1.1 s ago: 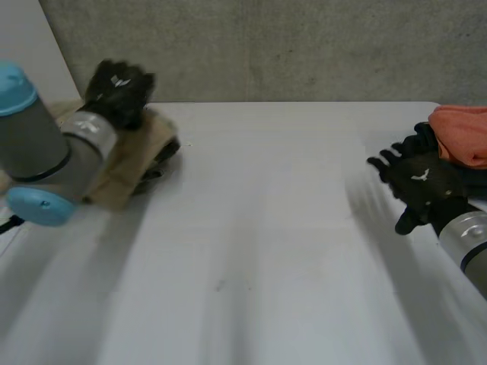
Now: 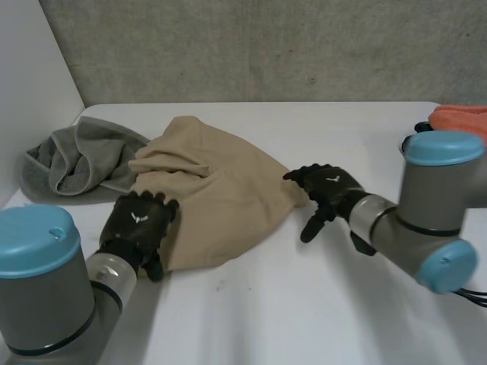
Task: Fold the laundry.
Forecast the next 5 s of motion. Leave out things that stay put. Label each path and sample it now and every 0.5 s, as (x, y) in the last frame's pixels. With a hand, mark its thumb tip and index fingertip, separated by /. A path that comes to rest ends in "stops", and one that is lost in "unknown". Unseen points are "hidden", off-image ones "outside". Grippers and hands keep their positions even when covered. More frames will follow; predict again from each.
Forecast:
tan shorts: (209, 194) (213, 183) (243, 186) (270, 214) (261, 212) (259, 163) (272, 109) (264, 118) (266, 178) (278, 210) (285, 213)
left robot hand: (156, 277)/(174, 205) (152, 243)/(164, 208) (152, 205)/(167, 177) (163, 228)/(181, 194) (162, 238)/(180, 203) (132, 152)/(151, 120) (135, 54)/(149, 28) (163, 92)/(175, 65) (162, 236)/(186, 205) (171, 277)/(200, 236) (196, 235)/(222, 179)
right robot hand: (305, 238)/(285, 177) (306, 178)/(298, 158) (313, 139)/(299, 101) (306, 165)/(280, 108) (307, 182)/(281, 147) (354, 128)/(334, 103) (396, 64)/(382, 37) (374, 99)/(362, 69) (377, 209)/(352, 177) (389, 259)/(360, 226) (387, 259)/(365, 226)

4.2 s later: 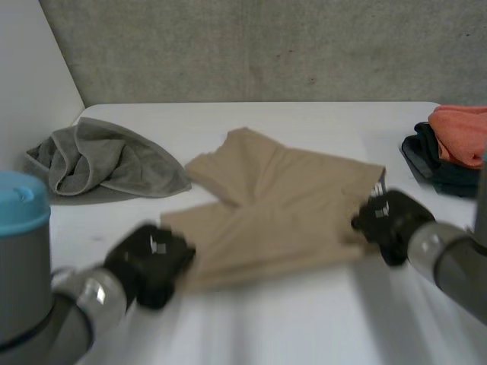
tan shorts: (274, 208) (281, 211) (288, 214) (291, 218) (282, 224) (274, 230) (273, 233) (273, 235) (323, 183) (385, 116) (448, 50)
left robot hand: (156, 303)/(186, 270) (181, 261)/(209, 213) (207, 218)/(231, 156) (225, 183)/(247, 108) (218, 176)/(239, 95) (217, 173)/(240, 88) (243, 187)/(282, 107) (269, 202)/(323, 126) (274, 199)/(330, 122) (273, 191)/(330, 111) (273, 183)/(329, 101)
right robot hand: (390, 259)/(357, 227) (388, 259)/(362, 226) (387, 259)/(367, 226) (376, 257)/(357, 221) (324, 249)/(284, 199) (287, 247)/(231, 184) (307, 263)/(259, 196) (326, 280)/(286, 208) outside outside outside

